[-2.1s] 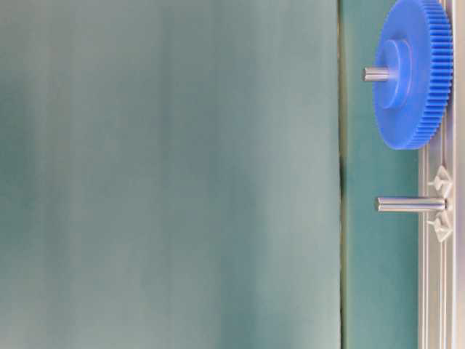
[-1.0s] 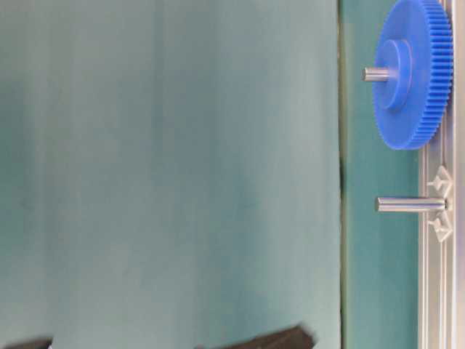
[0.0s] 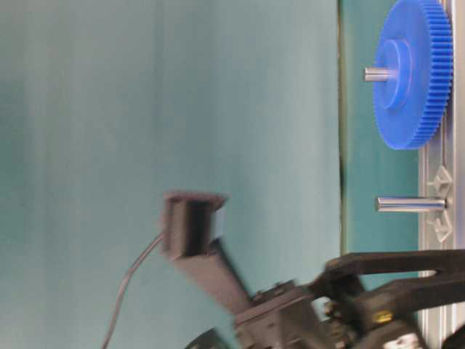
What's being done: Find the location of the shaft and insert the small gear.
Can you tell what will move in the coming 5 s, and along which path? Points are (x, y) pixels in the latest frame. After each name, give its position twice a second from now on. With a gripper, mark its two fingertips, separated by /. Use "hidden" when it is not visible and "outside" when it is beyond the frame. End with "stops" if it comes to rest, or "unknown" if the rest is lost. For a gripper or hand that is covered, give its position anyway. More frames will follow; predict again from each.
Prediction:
small blue gear: hidden hidden hidden hidden hidden (434, 254) (399, 237) (365, 217) (372, 203) (377, 192) (375, 199)
black robot gripper: outside outside outside outside outside (437, 258)/(413, 243) (399, 241)/(379, 228) (362, 220)/(346, 209) (369, 203)/(353, 193) (374, 190)/(359, 182) (373, 199)/(358, 190)

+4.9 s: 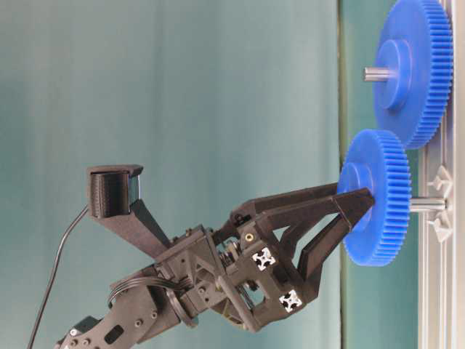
small blue gear: (376, 197) (376, 204) (379, 205) (389, 205) (417, 204) (428, 204) stops
black robot gripper: (373, 197)/(358, 188) (374, 205)/(360, 197) (376, 206)/(362, 198) (349, 215)/(336, 207) (289, 235)/(276, 225) (241, 264)/(235, 249) (203, 300)/(209, 276) (194, 318)/(204, 290) (199, 320)/(207, 292) (200, 321)/(208, 292) (202, 322)/(210, 293)

